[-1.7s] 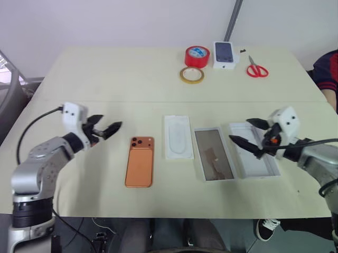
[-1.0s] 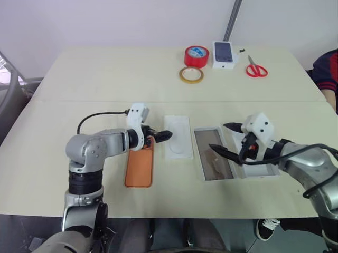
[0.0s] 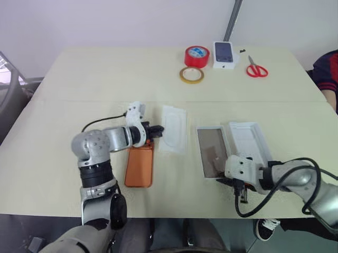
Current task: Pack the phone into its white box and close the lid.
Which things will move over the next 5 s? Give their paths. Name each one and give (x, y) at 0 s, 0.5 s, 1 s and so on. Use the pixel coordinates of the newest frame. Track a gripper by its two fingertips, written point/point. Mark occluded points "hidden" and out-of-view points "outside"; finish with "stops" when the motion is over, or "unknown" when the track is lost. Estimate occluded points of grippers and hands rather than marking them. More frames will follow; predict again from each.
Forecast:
white insert tray: (173, 130) (168, 116) (171, 112) (180, 123) (188, 134) (192, 135) stops
white box base with brown interior: (214, 152) (200, 144) (194, 139) stops
left gripper: (164, 128)/(162, 131) (159, 116)/(157, 120) (161, 112)/(159, 115) (172, 121)/(169, 124) (170, 124)/(166, 127) (151, 133)/(139, 124) (154, 145)/(144, 134) (151, 140)/(139, 131) (130, 143)/(116, 141) (135, 154)/(127, 157) (145, 156)/(132, 161)
right gripper: (216, 180)/(220, 173) (191, 171)/(193, 162) (192, 165)/(195, 146) (205, 159)/(211, 135) (205, 139)/(208, 129) (185, 125)/(187, 124) (192, 129)/(194, 128) (187, 129)/(189, 127) (167, 145)/(168, 143) (157, 154)/(157, 151) (153, 156)/(154, 153)

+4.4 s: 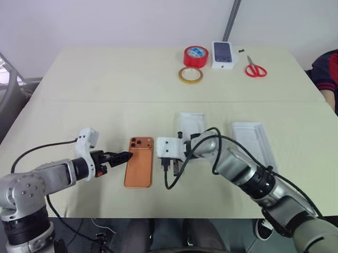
orange phone: (139, 162) (140, 162) (140, 162) (141, 163) (161, 151) (186, 136) (196, 135) (198, 136) (199, 137) (211, 149) (220, 159)
white box base with brown interior: (195, 137) (195, 137) (195, 137) (195, 137) (195, 137) (195, 137) (196, 137) (198, 138) (199, 138) (211, 149) (221, 159)
left gripper: (133, 154)/(126, 157) (143, 156)/(131, 160) (153, 160)/(139, 164) (143, 157)/(138, 161) (159, 144)/(156, 147) (183, 128)/(181, 132) (197, 122)/(187, 128) (178, 121)/(169, 126) (181, 134)/(179, 136) (196, 149)/(194, 150) (203, 159)/(202, 160)
right gripper: (157, 154)/(158, 151) (154, 156)/(154, 153) (152, 156)/(152, 152) (153, 153)/(154, 150) (177, 146)/(178, 144) (207, 138)/(208, 136) (215, 137)/(217, 136) (219, 135)/(220, 134) (213, 141)/(215, 139) (224, 156)/(226, 154) (236, 164)/(237, 162)

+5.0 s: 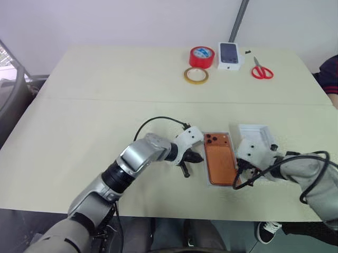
white box lid with orange phone picture: (262, 152) (262, 152) (261, 149) (215, 142) (182, 139) (202, 149) (210, 152) (214, 152) (222, 155) stops
left gripper: (203, 159)/(202, 160) (187, 140)/(185, 141) (184, 151)/(183, 151) (173, 140)/(172, 141) (170, 135)/(168, 136) (196, 142)/(194, 143) (200, 142)/(198, 143) (197, 149)/(195, 150) (204, 154)/(202, 154) (206, 157)/(205, 158) (204, 155)/(202, 156)
right gripper: (236, 164)/(237, 162) (243, 154)/(255, 140) (240, 151)/(243, 153) (201, 140)/(205, 143) (177, 132)/(181, 135) (212, 138)/(215, 139) (231, 145)/(234, 143) (232, 148)/(233, 147) (237, 157)/(238, 155) (239, 161)/(240, 159) (238, 160)/(239, 158)

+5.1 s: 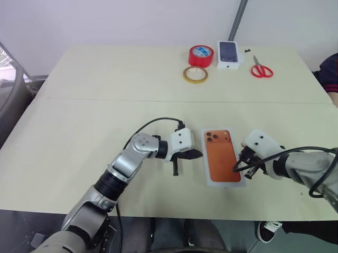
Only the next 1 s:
left gripper: (203, 154)/(201, 155) (210, 136)/(209, 137) (177, 123)/(175, 124)
right gripper: (238, 160)/(239, 158) (234, 166)/(236, 164) (227, 149)/(229, 148)

